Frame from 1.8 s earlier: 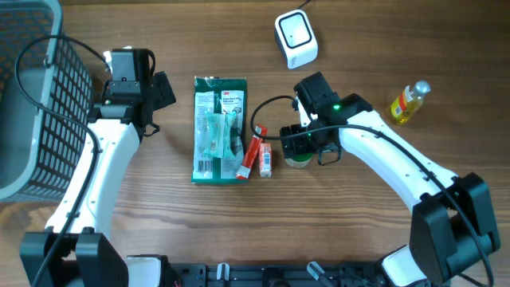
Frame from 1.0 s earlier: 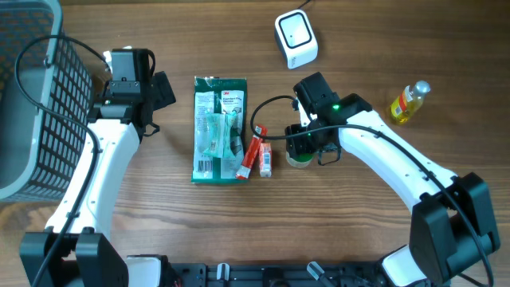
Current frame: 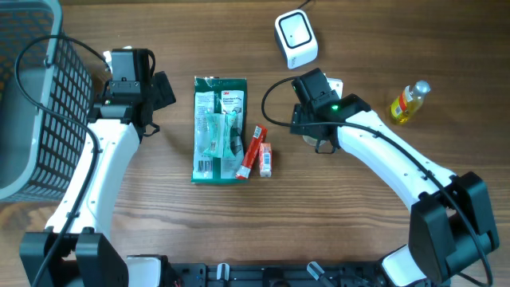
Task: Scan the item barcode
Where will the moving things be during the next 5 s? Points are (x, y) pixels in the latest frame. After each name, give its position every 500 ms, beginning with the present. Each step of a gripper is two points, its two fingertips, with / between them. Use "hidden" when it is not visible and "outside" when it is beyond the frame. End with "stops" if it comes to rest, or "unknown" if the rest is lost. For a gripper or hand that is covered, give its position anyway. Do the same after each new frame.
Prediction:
white jar with green lid: (317, 130) (317, 130) (317, 130) (316, 130) (316, 130) (316, 130) (316, 130) (318, 131) (318, 131) (304, 130) (291, 129)
robot's right gripper: (300, 121)/(333, 126) (298, 109)/(337, 109) (299, 126)/(336, 124) (298, 130)/(332, 127) (299, 132)/(330, 129) (300, 131)/(329, 128) (301, 130)/(328, 128) (301, 133)/(328, 131) (303, 134)/(327, 132) (297, 122)/(321, 126) (276, 123)/(293, 143)

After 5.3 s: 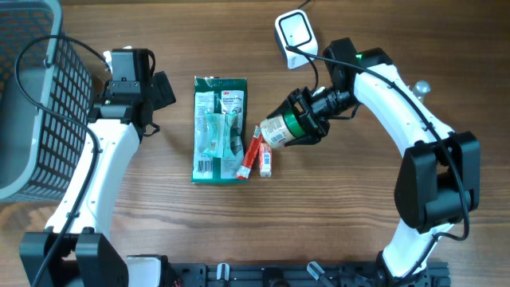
white jar with green lid: (283, 128) (295, 99) (320, 56) hidden hidden hidden hidden hidden (371, 108) (363, 136) (364, 136)
robot's right gripper: (270, 119)/(284, 142) (292, 110)/(311, 127) (305, 53)/(330, 57) (297, 22)/(321, 21) (284, 4)/(306, 3) (281, 4)/(302, 3) outside (351, 23)/(378, 28) (355, 116)/(381, 121) (344, 135)/(380, 144) (342, 90)/(356, 92)

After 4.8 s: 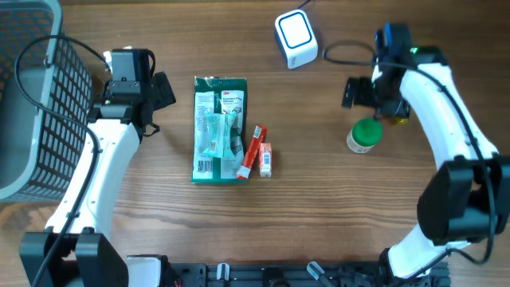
white jar with green lid: (364, 136) (365, 136) (370, 137) (388, 139) stops
robot's right gripper: (347, 100)/(383, 107) (318, 116)/(327, 117) (351, 134)/(360, 134) (330, 121)/(338, 123) (265, 145)/(278, 145) (258, 152)/(273, 153) (259, 155)/(273, 157) (238, 155)/(253, 155) (259, 140)/(273, 143) (269, 163)/(274, 165) (267, 163)/(273, 165)

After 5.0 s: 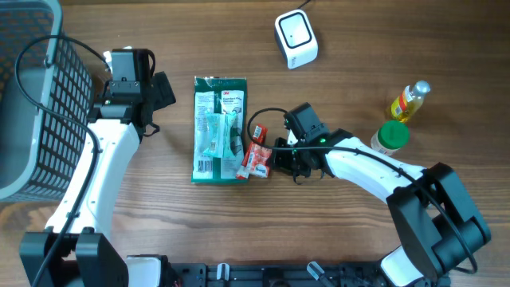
small red and white tissue pack: (258, 161) (258, 160) (267, 153) (301, 131) (303, 140) stops
robot's right gripper: (267, 163)/(273, 165) (260, 164)/(267, 166) (276, 156)/(276, 156) (307, 132)/(308, 132) (304, 133)/(319, 134) (303, 143)/(318, 142) (303, 143)/(317, 144) (306, 138)/(319, 140) (306, 142)/(314, 143) stops

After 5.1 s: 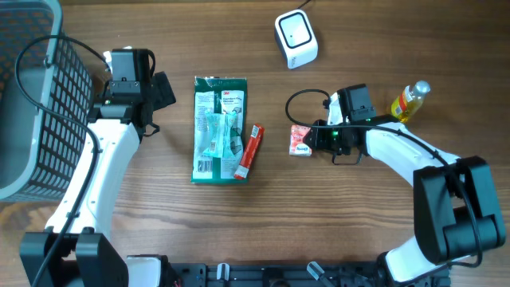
small red and white tissue pack: (300, 140) (301, 140) (306, 135) (326, 81) hidden hidden hidden hidden hidden (339, 89) (336, 134)
robot's right gripper: (305, 140)/(314, 143) (307, 142)/(312, 143) (310, 145)/(311, 145) (336, 77)/(336, 77) (340, 29)/(341, 28) (309, 22)/(310, 21) (311, 14)/(311, 13) (305, 24)/(305, 23) (326, 16)/(326, 15) (347, 102)/(348, 102) (331, 129)/(347, 128)

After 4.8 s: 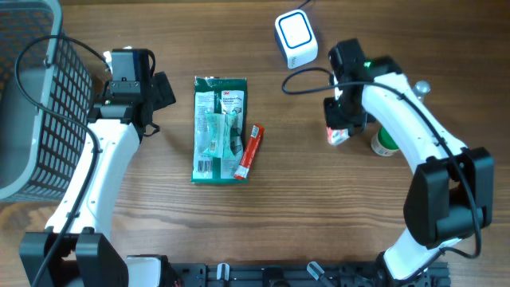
white jar with green lid: (390, 138) (390, 138) (390, 138) hidden hidden hidden (401, 140) stops
small red and white tissue pack: (337, 131) (335, 140) (335, 140) (340, 139) (346, 139) (357, 139) (371, 139) stops
robot's right gripper: (338, 125)/(344, 124) (319, 130)/(335, 129) (297, 133)/(312, 132) (284, 135)/(301, 134) (294, 138)/(310, 137) (330, 140)/(348, 139) (295, 120)/(311, 122) (264, 139)/(281, 140) (263, 139)/(281, 141) (262, 138)/(281, 139) (261, 134)/(281, 136)

